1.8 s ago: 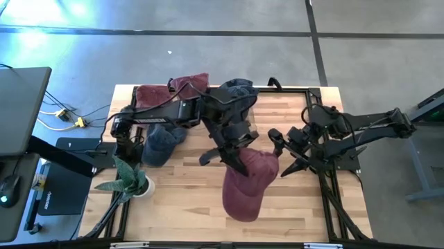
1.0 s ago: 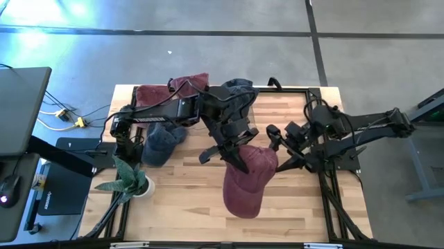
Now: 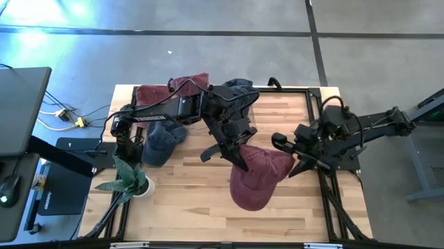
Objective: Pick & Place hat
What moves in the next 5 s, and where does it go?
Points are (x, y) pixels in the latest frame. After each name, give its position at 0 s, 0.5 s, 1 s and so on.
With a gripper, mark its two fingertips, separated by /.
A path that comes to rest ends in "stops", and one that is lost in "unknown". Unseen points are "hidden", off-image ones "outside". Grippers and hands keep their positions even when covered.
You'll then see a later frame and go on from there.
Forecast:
maroon baseball cap: (258, 176) (260, 174) (264, 173) (267, 172) (268, 169) (260, 150) (225, 120) (215, 111) (204, 103) (194, 95) (194, 95)
robot's left gripper: (248, 172)/(248, 172) (254, 168)/(250, 171) (264, 166)/(259, 170) (268, 162)/(266, 165) (269, 161)/(269, 162) (258, 151)/(258, 151) (230, 115)/(230, 115) (207, 89)/(207, 89) (203, 92)/(203, 92) (193, 88)/(193, 88) (192, 85)/(192, 85)
robot's right gripper: (290, 176)/(282, 172) (287, 172)/(286, 171) (279, 168)/(278, 168) (285, 166)/(285, 166) (286, 165)/(283, 163) (284, 146)/(279, 140) (278, 128)/(275, 122) (261, 128)/(258, 123) (258, 125)/(256, 121) (258, 120)/(257, 116) (257, 117)/(256, 113)

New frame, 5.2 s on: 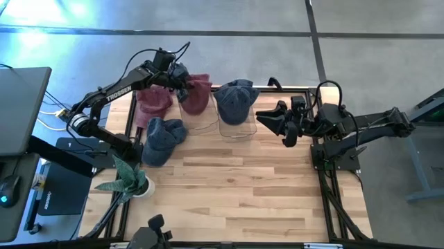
blue denim baseball cap: (163, 141) (163, 141) (163, 141) (163, 141) (163, 141) (163, 141) (163, 141) (163, 143) (164, 130) (186, 115) (213, 100)
robot's left gripper: (193, 86)/(194, 87) (187, 82)/(190, 87) (194, 97)/(196, 101) (200, 79)/(201, 80) (191, 96)/(191, 97) (165, 121)/(165, 121) (154, 117)/(163, 120) (156, 127)/(158, 128) (157, 123)/(157, 123) (174, 106)/(174, 106) (199, 80)/(199, 80)
robot's right gripper: (257, 118)/(256, 114) (256, 124)/(255, 120) (256, 131)/(254, 126) (257, 137)/(255, 132) (258, 143)/(255, 137) (257, 145)/(255, 139) (257, 145)/(255, 139) (257, 145)/(255, 139) (257, 144)/(255, 139) (254, 132)/(253, 125) (247, 133)/(249, 122)

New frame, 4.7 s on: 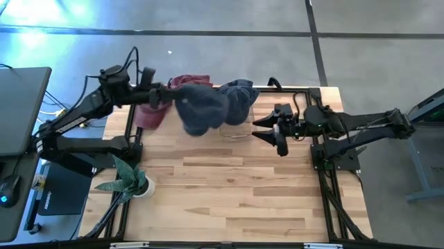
blue denim baseball cap: (201, 109) (221, 95) (237, 89) (244, 95) (246, 101) (248, 110) (242, 120) (240, 124) (237, 128) (237, 131) (237, 132)
robot's left gripper: (184, 95)/(184, 95) (206, 74)/(206, 74) (219, 75)/(219, 75) (223, 76)/(223, 76) (223, 79)/(217, 84) (225, 76)/(223, 84) (230, 77)/(228, 84) (235, 117)/(235, 117) (242, 134)/(242, 134) (242, 128)/(242, 128) (250, 148)/(250, 148)
robot's right gripper: (253, 133)/(253, 124) (238, 127)/(242, 117) (226, 124)/(229, 113) (237, 124)/(238, 124) (244, 131)/(244, 130) (254, 141)/(254, 140) stops

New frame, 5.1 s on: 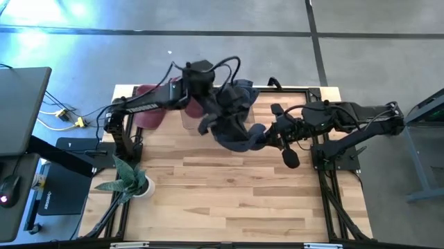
blue denim baseball cap: (237, 132) (235, 127) (233, 128) (234, 128) (236, 123) (238, 121) (243, 127) (256, 134) (285, 120) (291, 113) (292, 112)
robot's left gripper: (249, 143)/(249, 143) (234, 116)/(234, 116) (230, 107)/(230, 107) (214, 109)/(211, 113) (229, 133)/(219, 149) (241, 135)/(238, 141) (246, 132)/(244, 135) (221, 82)/(218, 94) (236, 119)/(231, 126) (258, 125)/(251, 130) (267, 126)/(256, 132)
robot's right gripper: (256, 143)/(256, 142) (256, 141)/(255, 140) (255, 141)/(255, 140) (256, 143)/(256, 142) (254, 134)/(254, 133) (254, 131)/(253, 130) (253, 133)/(253, 133) (273, 146)/(273, 145) (289, 134)/(289, 134) (301, 130)/(301, 129) (295, 132)/(295, 131)

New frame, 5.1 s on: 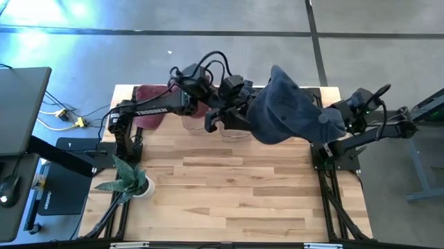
blue denim baseball cap: (292, 112) (288, 114) (272, 112) (257, 110) (255, 113) (257, 122) (256, 118) (255, 114) (255, 113) (256, 116) (258, 118)
robot's left gripper: (265, 126)/(257, 131) (259, 129)/(258, 129) (241, 120)/(241, 120) (233, 121)/(233, 121) (233, 120)/(233, 120) (230, 130)/(230, 130) (232, 116)/(232, 116) (232, 115)/(232, 115) (233, 123)/(233, 123) stops
robot's right gripper: (295, 133)/(294, 132) (289, 134)/(284, 127) (298, 125)/(294, 113) (299, 130)/(292, 116) (275, 150)/(266, 135) (288, 148)/(276, 135) (271, 128)/(269, 113) (263, 124)/(262, 110) (273, 118)/(273, 117) (289, 138)/(285, 125) (280, 111)/(282, 107)

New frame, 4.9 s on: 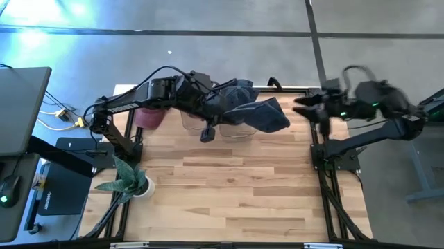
blue denim baseball cap: (257, 116) (261, 127) (262, 122) (262, 118) (264, 125) (262, 127) (262, 136) (263, 138) (263, 137) (263, 131) (260, 124)
robot's left gripper: (234, 123)/(234, 123) (236, 126)/(236, 126) (236, 137)/(236, 137) (238, 132)/(238, 132) (238, 130)/(238, 130) (236, 128)/(236, 128) (237, 140)/(237, 140) (239, 142)/(239, 142) (239, 143)/(239, 143) (237, 130)/(237, 130) (236, 130)/(236, 130)
robot's right gripper: (291, 111)/(292, 103) (271, 148)/(271, 146) (277, 121)/(277, 121) (272, 107)/(272, 107) (277, 120)/(277, 120) (268, 148)/(268, 148) (270, 121)/(270, 121) (270, 139)/(270, 139) (269, 127)/(269, 127) (294, 121)/(292, 114) (297, 137)/(294, 127)

